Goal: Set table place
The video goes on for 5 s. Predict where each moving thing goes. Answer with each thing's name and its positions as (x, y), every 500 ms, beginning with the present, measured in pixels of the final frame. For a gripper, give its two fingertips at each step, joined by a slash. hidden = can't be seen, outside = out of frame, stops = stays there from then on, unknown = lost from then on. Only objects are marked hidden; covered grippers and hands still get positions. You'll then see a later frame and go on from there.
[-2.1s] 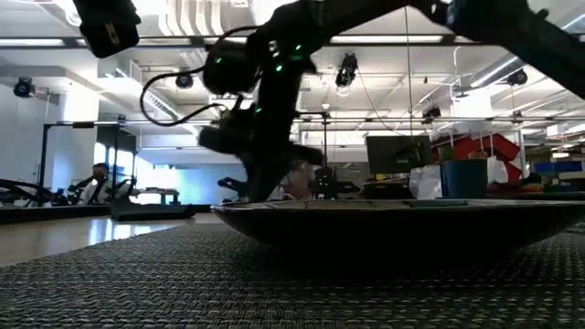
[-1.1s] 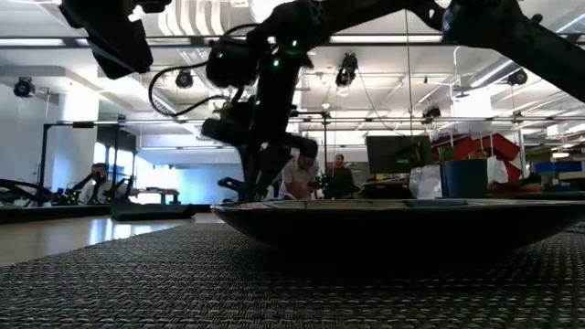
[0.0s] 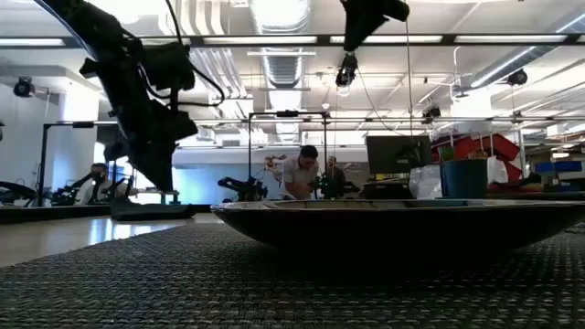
left gripper: (168, 193)/(173, 192) (157, 201)/(161, 200) (145, 209)/(150, 208) (133, 218)/(139, 216) (141, 206)/(148, 204) (149, 195)/(157, 192) (142, 203)/(150, 200) (125, 225)/(133, 222) (167, 168)/(174, 164) (161, 143)/(167, 139) (123, 138)/(129, 135)
right gripper: (346, 51)/(350, 52) (356, 62)/(360, 64) (366, 74)/(370, 75) (376, 85)/(380, 87) (372, 83)/(377, 86) (369, 82)/(374, 85) (366, 81)/(372, 83) (365, 80)/(370, 82) (361, 74)/(367, 76) (344, 77)/(349, 78) (316, 85)/(320, 87)

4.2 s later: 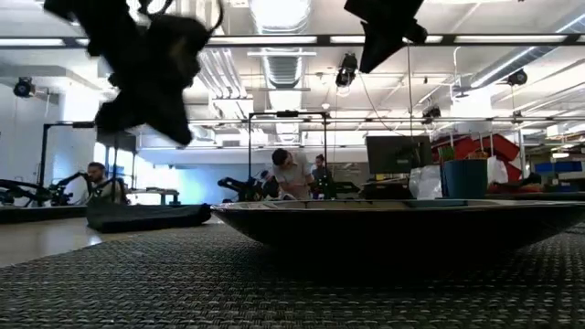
left gripper: (184, 145)/(190, 141) (146, 141)/(152, 137) (108, 137)/(113, 133) (69, 133)/(75, 130) (65, 141)/(71, 139) (68, 141)/(73, 139) stops
right gripper: (360, 71)/(366, 73) (333, 80)/(337, 82) (305, 89)/(309, 91) (278, 98)/(281, 100) (260, 167)/(263, 168) (240, 178)/(243, 180) (233, 179)/(236, 181) (237, 192)/(244, 197) (240, 201)/(248, 205) (244, 208)/(251, 211) (229, 196)/(236, 198)

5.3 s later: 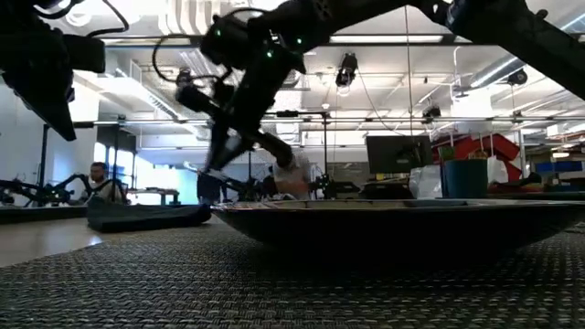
dark folded cloth napkin: (147, 217) (147, 217) (147, 217) (147, 217) (147, 217) (147, 217) (109, 223) (72, 228) (51, 228) stops
metal fork: (207, 175) (175, 185) (162, 197) (149, 210) (146, 213) (146, 213) (114, 216) (72, 214) (37, 209) stops
left gripper: (69, 141)/(76, 139) (78, 136)/(83, 133) (78, 136)/(84, 133) (79, 135)/(85, 133) (94, 133)/(100, 130) (121, 194)/(129, 189) (81, 217)/(91, 211) (34, 225)/(42, 220) (18, 186)/(22, 178) (62, 107)/(72, 94) (53, 175)/(65, 168)
right gripper: (205, 172)/(209, 173) (170, 183)/(180, 183) (160, 184)/(171, 187) (151, 186)/(162, 191) (154, 173)/(162, 178) (226, 136)/(230, 139) (245, 111)/(250, 114) (264, 87)/(270, 90) (276, 74)/(282, 78) outside (420, 56)/(426, 60)

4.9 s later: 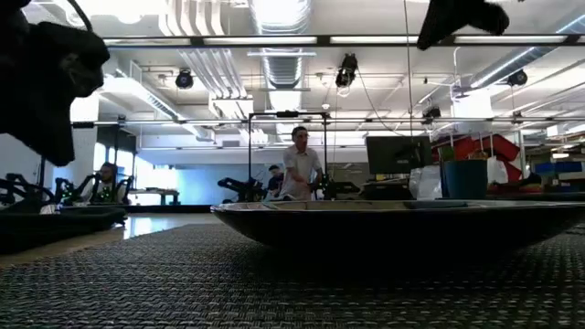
dark folded cloth napkin: (51, 228) (51, 228) (51, 228) (55, 228) (58, 228) (58, 228) (58, 228) (58, 228) (61, 229) (64, 229) (66, 229)
metal fork: (37, 209) (37, 209) (37, 209) (41, 209) (46, 209) (47, 209) (57, 211) (62, 211) (65, 211) (68, 208) (69, 202)
left gripper: (60, 166)/(72, 159) (24, 209)/(37, 203) (20, 218)/(33, 214) (41, 215)/(53, 210) (62, 212)/(73, 206) (59, 212)/(71, 208) (66, 213)/(79, 209) (66, 213)/(79, 210) (64, 215)/(78, 211) (72, 211)/(86, 206) (84, 200)/(96, 197)
right gripper: (418, 46)/(423, 50) (430, 96)/(435, 101) (431, 101)/(437, 105) (431, 101)/(437, 105) (431, 101)/(437, 105) (431, 101)/(437, 105) (431, 101)/(437, 105) (431, 101)/(437, 106) (431, 106)/(437, 110) (433, 108)/(439, 112) (435, 108)/(442, 112)

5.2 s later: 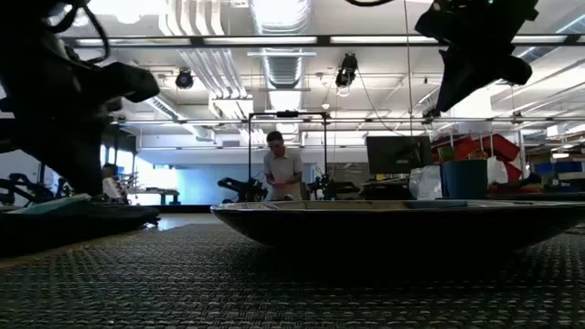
metal fork: (69, 199) (56, 203) (49, 208) (46, 210) (49, 210) (52, 211) (53, 211) (56, 209) (60, 204) (64, 202) (69, 208)
left gripper: (90, 196)/(100, 193) (68, 204)/(77, 201) (57, 213)/(67, 210) (48, 215)/(60, 212) (34, 216)/(47, 213) (20, 216)/(34, 213) (19, 217)/(33, 213) (18, 216)/(31, 212) (13, 216)/(27, 212) (12, 216)/(28, 211) (22, 218)/(48, 213)
right gripper: (436, 108)/(443, 112) (436, 108)/(443, 112) (435, 108)/(443, 113) (435, 108)/(442, 113) (436, 107)/(443, 111) (438, 105)/(445, 110) (453, 113)/(460, 117) (462, 119)/(470, 123) (465, 123)/(472, 127) stops

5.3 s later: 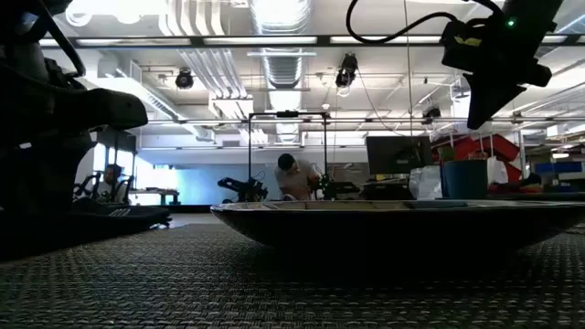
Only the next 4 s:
metal fork: (72, 211) (67, 211) (66, 211) (66, 211) (66, 211) (66, 211) (65, 211) (60, 211) (55, 211)
left gripper: (27, 219)/(60, 214) (24, 215)/(63, 208) (85, 150)/(106, 136) (107, 128)/(116, 118) (88, 175)/(98, 170) (84, 206)/(94, 201) (84, 209)/(94, 205) (65, 208)/(76, 205) (47, 208)/(58, 204)
right gripper: (467, 126)/(474, 130) (466, 116)/(473, 120) (410, 62)/(415, 66) (323, 49)/(328, 53) (229, 79)/(236, 86) (185, 103)/(194, 110) (177, 115)/(185, 123) stops

